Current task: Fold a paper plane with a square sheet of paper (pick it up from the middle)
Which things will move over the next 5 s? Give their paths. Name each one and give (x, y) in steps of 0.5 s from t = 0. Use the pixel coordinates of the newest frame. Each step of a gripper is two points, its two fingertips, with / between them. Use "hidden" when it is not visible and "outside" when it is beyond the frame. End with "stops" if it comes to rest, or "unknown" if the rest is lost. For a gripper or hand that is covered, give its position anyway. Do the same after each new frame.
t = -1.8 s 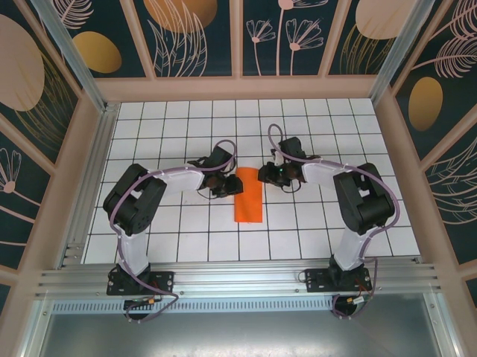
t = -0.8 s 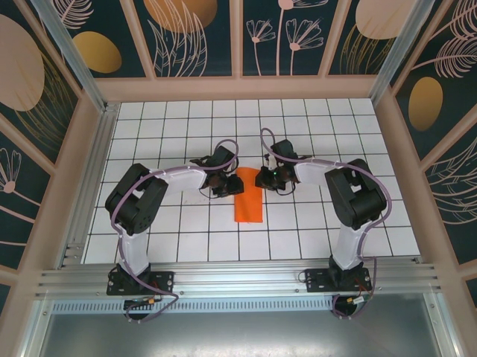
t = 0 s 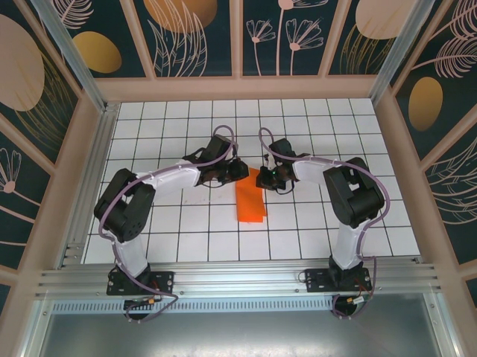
robot's left gripper: (243, 174)/(247, 173) (237, 189)/(240, 188) (235, 190)/(239, 189) (233, 191)/(235, 190) (234, 191)/(235, 190) (233, 191)/(235, 190) (232, 195)/(237, 193) (237, 203)/(241, 201) (233, 185)/(239, 183) (232, 187)/(236, 185) (231, 179)/(237, 176)
robot's right gripper: (258, 186)/(259, 186) (257, 184)/(258, 184) (257, 184)/(258, 184) (255, 182)/(256, 182) (251, 189)/(251, 189) (255, 196)/(256, 196) stops

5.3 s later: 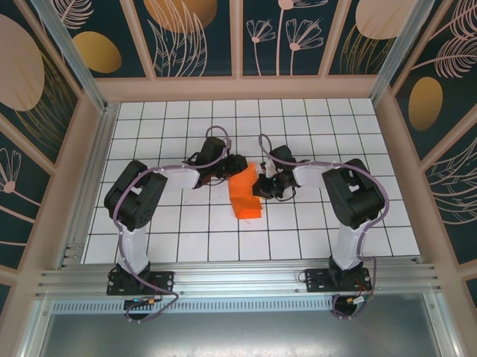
robot's left gripper: (241, 167)/(246, 164) (234, 170)/(239, 167) (223, 163)/(229, 160) (231, 171)/(236, 169) (234, 173)/(238, 172) (233, 175)/(237, 173) (233, 176)/(235, 175) stops
robot's right gripper: (254, 196)/(254, 197) (254, 197)/(254, 197) (253, 196)/(253, 196) (253, 195)/(253, 195) (252, 191)/(253, 191) (248, 178)/(250, 179) (233, 195)/(234, 195) (233, 207)/(235, 208) (228, 199)/(230, 199) (226, 202)/(228, 202) (235, 218)/(236, 218)

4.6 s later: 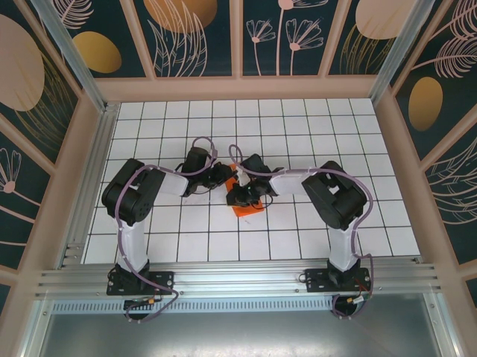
robot's left gripper: (231, 175)/(233, 174) (231, 175)/(232, 174) (229, 174)/(231, 172) (228, 177)/(230, 175) (229, 183)/(231, 181) (228, 181)/(231, 178) (220, 165)/(223, 163) (207, 161)/(212, 157) (209, 184)/(216, 179) (219, 190)/(226, 185) (225, 188)/(231, 183)
robot's right gripper: (228, 205)/(229, 205) (238, 222)/(239, 222) (232, 190)/(234, 191) (235, 199)/(236, 199) (235, 200)/(236, 201) (235, 201)/(236, 201) (235, 201)/(236, 201) (231, 194)/(236, 195) (240, 166)/(247, 168) (243, 173)/(249, 175) (243, 172)/(248, 174)

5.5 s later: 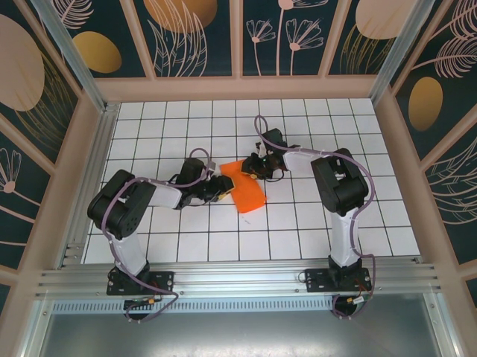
orange paper sheet: (243, 185) (241, 185) (241, 185) (243, 184) (245, 182) (245, 181) (244, 180) (244, 178) (243, 178) (242, 179) (236, 178)
robot's left gripper: (229, 191)/(235, 186) (222, 187)/(228, 182) (222, 189)/(228, 185) (224, 190)/(233, 182) (228, 188)/(238, 178) (231, 185)/(239, 173) (235, 181)/(239, 170) (233, 178)/(236, 170) (231, 177)/(233, 172) (231, 177)/(232, 175) (227, 174)/(227, 173)
robot's right gripper: (243, 172)/(249, 174) (245, 169)/(252, 172) (249, 186)/(259, 189) (249, 186)/(249, 186) (250, 182)/(250, 182) (249, 178)/(249, 179) (248, 178)/(248, 179) (250, 181)/(250, 181) (251, 181)/(251, 181) (251, 182)/(251, 183) (254, 179)/(257, 184)

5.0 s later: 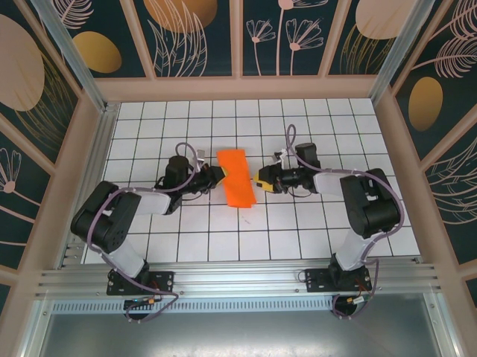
orange paper sheet: (236, 178) (201, 154) (209, 178) (216, 178) (219, 178) (220, 178) (222, 176) (222, 176) (220, 175) stops
robot's left gripper: (227, 174)/(227, 173) (189, 147)/(190, 146) (213, 170)/(215, 170) (225, 169)/(241, 170) (184, 186)/(203, 177) (195, 196)/(210, 185) (205, 200)/(217, 189) (209, 193)/(211, 192) (204, 191)/(204, 191) (202, 189)/(204, 188) (208, 180)/(210, 180)
robot's right gripper: (254, 179)/(257, 184) (272, 164)/(280, 170) (280, 168)/(289, 173) (281, 167)/(291, 172) (221, 172)/(231, 173) (223, 172)/(233, 174) (225, 171)/(233, 174) (225, 170)/(233, 173) (228, 158)/(235, 160) stops

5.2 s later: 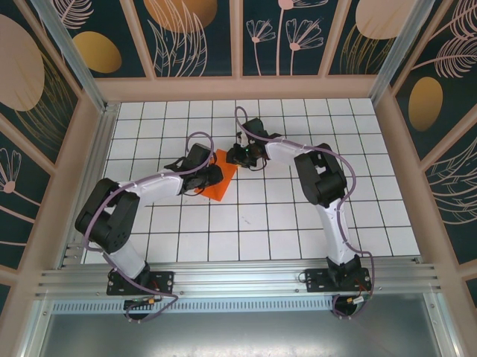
robot's left gripper: (213, 177)/(218, 175) (220, 179)/(230, 175) (220, 180)/(223, 178) (218, 180)/(220, 179) (217, 179)/(219, 178) (218, 177)/(219, 176) (212, 179)/(218, 176) (213, 188)/(219, 185) stops
robot's right gripper: (228, 162)/(233, 164) (227, 162)/(232, 164) (229, 164)/(234, 166) (229, 173)/(234, 175) (225, 180)/(231, 181) (226, 182)/(227, 182) (229, 181)/(229, 181) (230, 180)/(230, 180) (230, 175)/(230, 175) stops

